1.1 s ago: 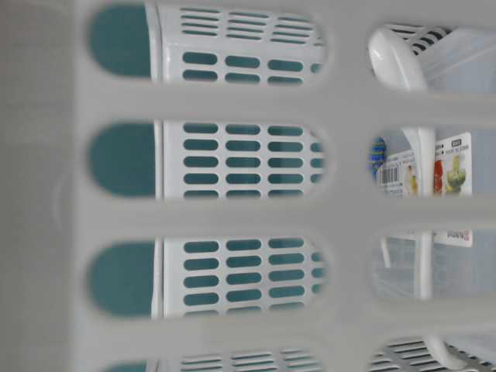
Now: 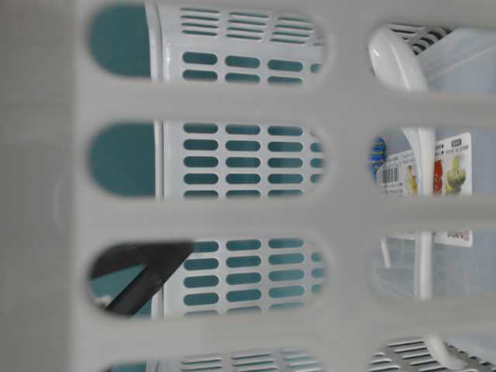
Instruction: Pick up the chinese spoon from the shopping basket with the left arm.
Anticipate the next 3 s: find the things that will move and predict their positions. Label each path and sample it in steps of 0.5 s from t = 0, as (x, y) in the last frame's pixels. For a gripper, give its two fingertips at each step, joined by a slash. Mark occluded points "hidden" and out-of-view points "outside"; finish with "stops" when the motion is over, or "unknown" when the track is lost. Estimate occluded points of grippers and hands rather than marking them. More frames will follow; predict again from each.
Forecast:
white chinese spoon: (415, 167) (415, 167) (415, 167) (418, 165) (424, 161) (258, 157) (138, 152)
black robot gripper: (195, 245)/(194, 242) (244, 191)/(239, 180) (429, 172)/(422, 150) (440, 180)/(490, 184) (454, 177)/(451, 164) (288, 168)/(286, 155) (166, 162)/(164, 149)

